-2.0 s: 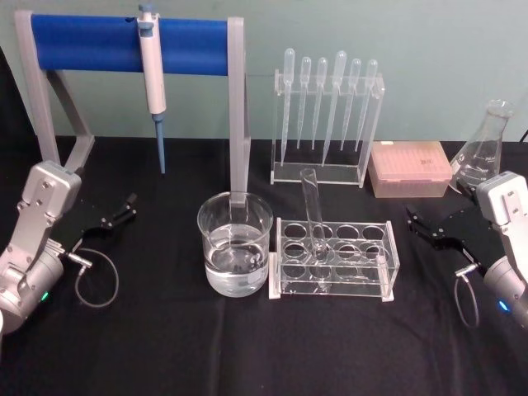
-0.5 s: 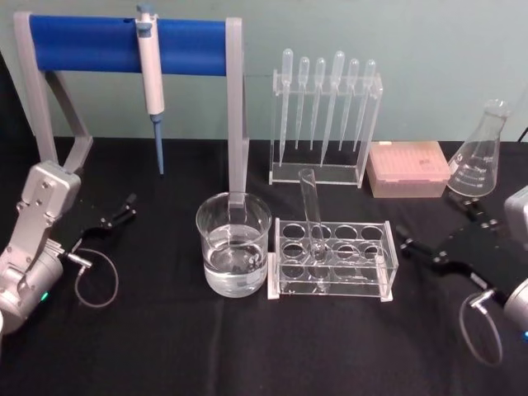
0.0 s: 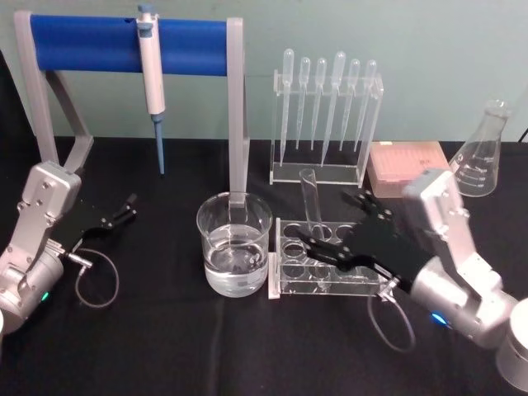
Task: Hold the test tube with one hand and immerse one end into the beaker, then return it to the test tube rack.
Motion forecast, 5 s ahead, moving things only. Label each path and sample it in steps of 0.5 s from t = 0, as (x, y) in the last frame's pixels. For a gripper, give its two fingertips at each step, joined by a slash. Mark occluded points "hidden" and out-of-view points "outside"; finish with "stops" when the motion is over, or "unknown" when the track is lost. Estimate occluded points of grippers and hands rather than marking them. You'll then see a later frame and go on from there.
clear glass test tube: (316, 230) (316, 230) (316, 230) (320, 212) (325, 190) (329, 172) stops
robot's right gripper: (304, 236)/(345, 198) (279, 216)/(315, 185) (294, 216)/(312, 202) (304, 187)/(315, 179) (314, 152)/(326, 145) stops

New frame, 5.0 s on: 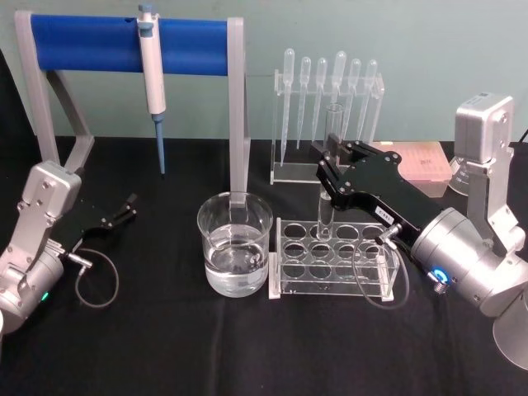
clear glass test tube: (329, 172) (329, 172) (329, 172) (329, 172) (329, 172) (329, 172) (326, 168) (322, 164) (269, 158) (246, 193) (238, 212)
robot's right gripper: (314, 153)/(326, 146) (314, 153)/(326, 146) (314, 153)/(326, 146) (314, 153)/(326, 146) (314, 153)/(326, 146) (314, 153)/(326, 146) (314, 153)/(326, 146) (314, 153)/(326, 146) (253, 135)/(264, 127) (224, 171)/(234, 163) (222, 198)/(232, 191)

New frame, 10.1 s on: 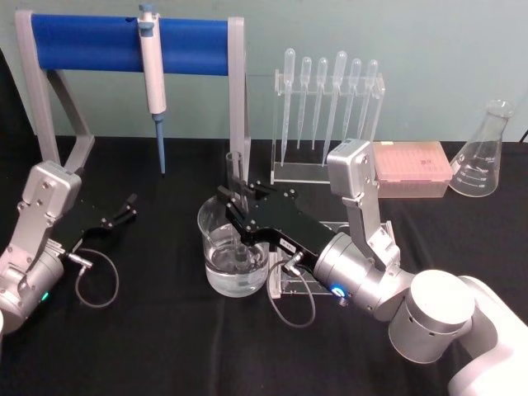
clear glass test tube: (238, 213) (238, 213) (238, 213) (238, 213) (238, 213) (238, 213) (260, 195) (296, 166) (331, 151) (349, 186) (327, 195)
robot's right gripper: (222, 196)/(232, 188) (222, 196)/(232, 188) (222, 196)/(232, 188) (222, 196)/(232, 188) (222, 196)/(232, 188) (222, 196)/(232, 188) (223, 186)/(234, 178) (236, 115)/(248, 106) (324, 132)/(337, 124) (331, 171)/(342, 164) (311, 176)/(322, 169)

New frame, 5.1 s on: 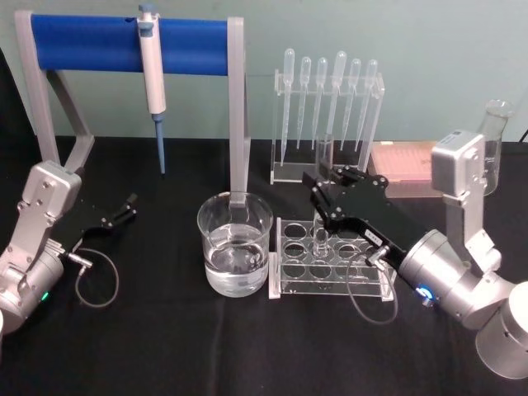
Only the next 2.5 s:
clear glass test tube: (323, 197) (314, 222) (314, 226) (313, 230) stops
robot's right gripper: (307, 179)/(318, 172) (296, 206)/(307, 197) (291, 226)/(307, 210) (342, 257)/(380, 225) (431, 206)/(483, 190) (418, 208)/(468, 197)

